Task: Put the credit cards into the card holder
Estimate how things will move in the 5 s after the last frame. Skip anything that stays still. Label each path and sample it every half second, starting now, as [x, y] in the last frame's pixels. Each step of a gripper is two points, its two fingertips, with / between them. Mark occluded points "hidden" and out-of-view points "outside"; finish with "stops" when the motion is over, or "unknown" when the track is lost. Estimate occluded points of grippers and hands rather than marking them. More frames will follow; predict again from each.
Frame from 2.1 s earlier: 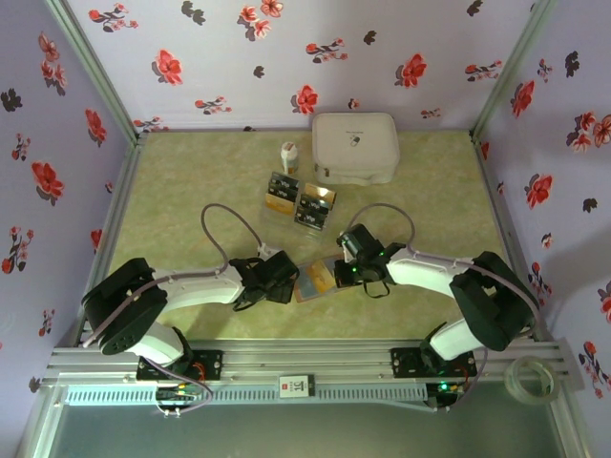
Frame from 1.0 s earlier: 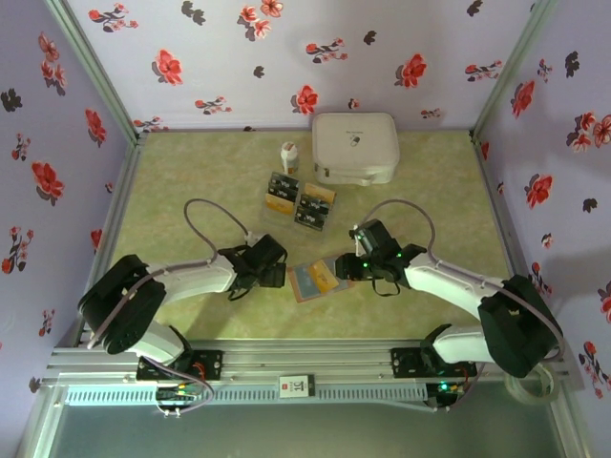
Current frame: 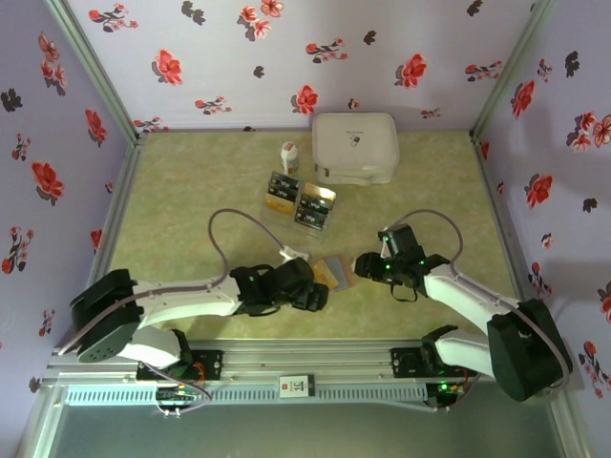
robot's left gripper: [289, 283]/[322, 291] [318, 298]/[350, 309] [319, 299]/[350, 307] [308, 291]/[339, 298] [273, 257]/[306, 258] [261, 261]/[294, 265] [259, 268]/[291, 273] [258, 269]/[290, 274] [258, 269]/[290, 274] [268, 255]/[300, 261] [273, 256]/[305, 263]
robot's right gripper: [359, 267]/[373, 270] [366, 262]/[380, 267] [367, 263]/[381, 268] [363, 262]/[376, 267] [342, 260]/[353, 264] [330, 264]/[339, 266] [329, 266]/[337, 269] [325, 266]/[332, 268] [324, 266]/[329, 268] [326, 262]/[332, 264] [329, 269]/[335, 270]

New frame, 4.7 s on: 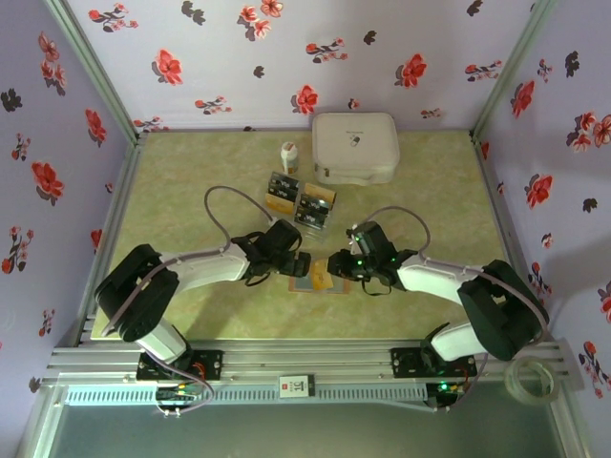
gold credit card: [322, 275] [322, 275] [322, 275] [321, 275] [322, 273] [330, 265] stops
robot's left gripper: [271, 255]/[303, 261] [276, 255]/[307, 263] [275, 258]/[306, 266] [275, 258]/[306, 266] [274, 258]/[305, 266] [266, 264]/[297, 272] [267, 271]/[298, 279] stops
robot's right gripper: [329, 267]/[334, 268] [329, 269]/[335, 270] [327, 269]/[334, 271] [325, 271]/[331, 273] [328, 269]/[328, 269] [339, 261]/[339, 261] [343, 260]/[343, 260] [343, 260]/[343, 260] [341, 257]/[341, 257] [338, 258]/[338, 258] [338, 261]/[338, 261]

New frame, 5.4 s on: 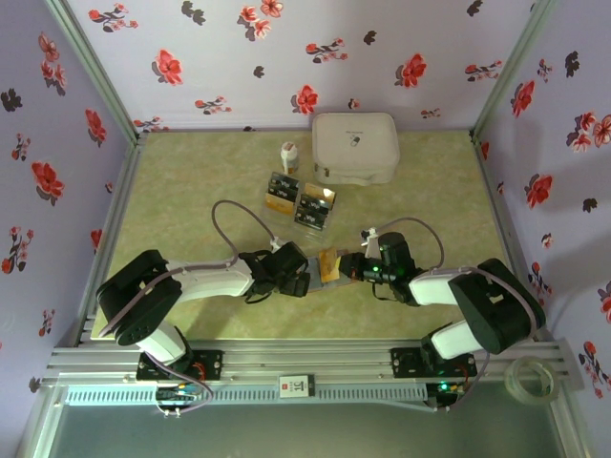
robot's left gripper: [269, 274]/[301, 281] [269, 274]/[301, 281] [269, 274]/[301, 281] [269, 274]/[301, 281] [269, 274]/[301, 281] [269, 274]/[301, 281] [269, 274]/[301, 281] [269, 274]/[301, 281] [265, 271]/[298, 277] [258, 267]/[292, 272] [258, 267]/[291, 275]
robot's right gripper: [337, 263]/[337, 263] [337, 265]/[337, 265] [339, 263]/[339, 263] [338, 266]/[338, 266] [337, 267]/[337, 267] [337, 269]/[337, 269] [336, 269]/[336, 269] [333, 268]/[334, 269] [330, 261]/[342, 264] [342, 252]/[344, 252] [344, 262]/[344, 262]

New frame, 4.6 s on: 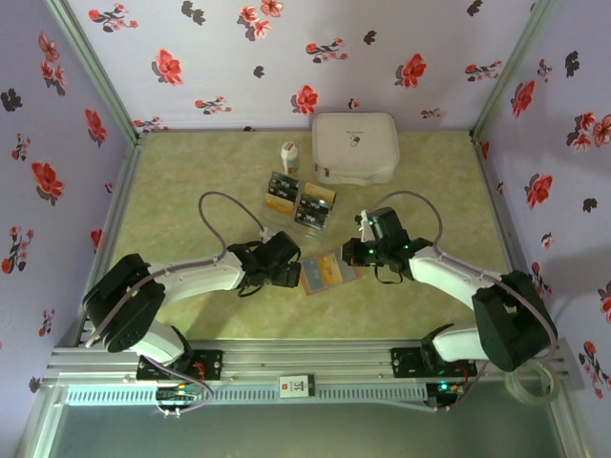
tan card holder with clear sleeves: [329, 271] [329, 271] [328, 272] [327, 272] [327, 272] [327, 272] [326, 273] [325, 275] [324, 275] stops
gold credit card: [329, 269] [329, 270] [323, 271] [318, 274] [318, 274] [318, 274] [316, 275] [312, 276] [308, 277] stops
robot's left gripper: [258, 266]/[291, 272] [259, 267]/[291, 275] [259, 267]/[292, 276] [261, 266]/[293, 275] [253, 264]/[286, 270] [255, 265]/[287, 271] [257, 267]/[289, 274] [258, 266]/[291, 273] [256, 265]/[288, 272] [239, 258]/[273, 260] [252, 264]/[285, 269]
robot's right gripper: [343, 253]/[344, 253] [344, 262]/[344, 262] [334, 266]/[334, 266] [324, 269]/[324, 269] [323, 265]/[323, 265] [329, 263]/[329, 263] [328, 267]/[328, 267] [323, 270]/[323, 270] [319, 270]/[319, 270] [306, 269]/[308, 269] [323, 263]/[339, 264]

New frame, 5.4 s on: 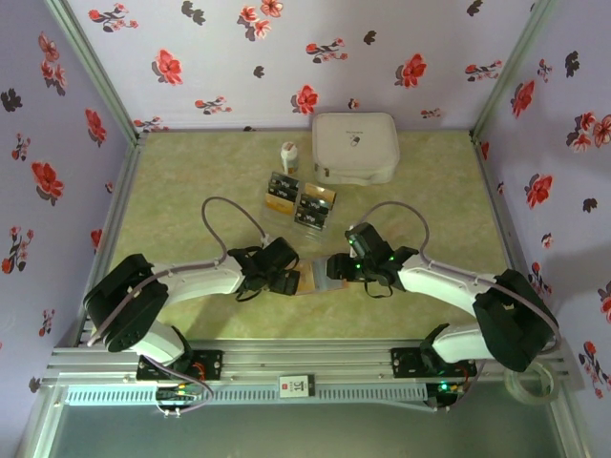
robot's left gripper: [258, 272]/[290, 280] [258, 274]/[290, 281] [258, 274]/[290, 281] [258, 274]/[291, 281] [248, 269]/[281, 273] [232, 269]/[265, 269] [233, 269]/[267, 269] [232, 267]/[265, 266] [225, 271]/[258, 268] stops
robot's right gripper: [331, 269]/[347, 270] [329, 270]/[345, 271] [328, 273]/[343, 274] [321, 275]/[334, 275] [306, 270]/[321, 270] [289, 275]/[303, 275] [297, 247]/[312, 246] [312, 206]/[327, 201] [310, 214]/[319, 208] [309, 216]/[317, 211] [311, 216]/[314, 213]

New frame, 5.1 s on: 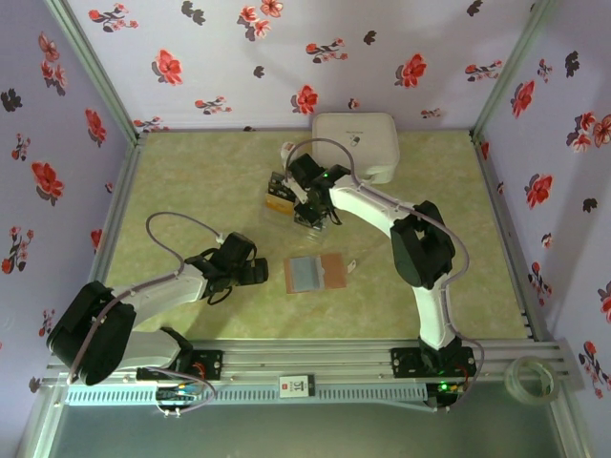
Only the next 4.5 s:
black VIP credit card: [308, 219] [305, 220] [302, 217] [316, 221] [327, 239] [329, 252] [328, 253] [326, 257] [323, 259] [322, 260]
robot's left gripper: [228, 271]/[260, 268] [228, 271]/[260, 268] [227, 272]/[259, 270] [230, 262]/[263, 260] [256, 262]/[289, 267] [266, 264]/[299, 273] [264, 266]/[296, 276] [261, 266]/[293, 275] stops
robot's right gripper: [310, 216]/[313, 214] [305, 220]/[305, 219] [302, 215]/[302, 215] [319, 211]/[319, 211] [337, 247]/[337, 247] [338, 253]/[338, 253] [335, 252]/[335, 252] [334, 257]/[334, 257] [331, 260]/[331, 260] [330, 261]/[330, 261]

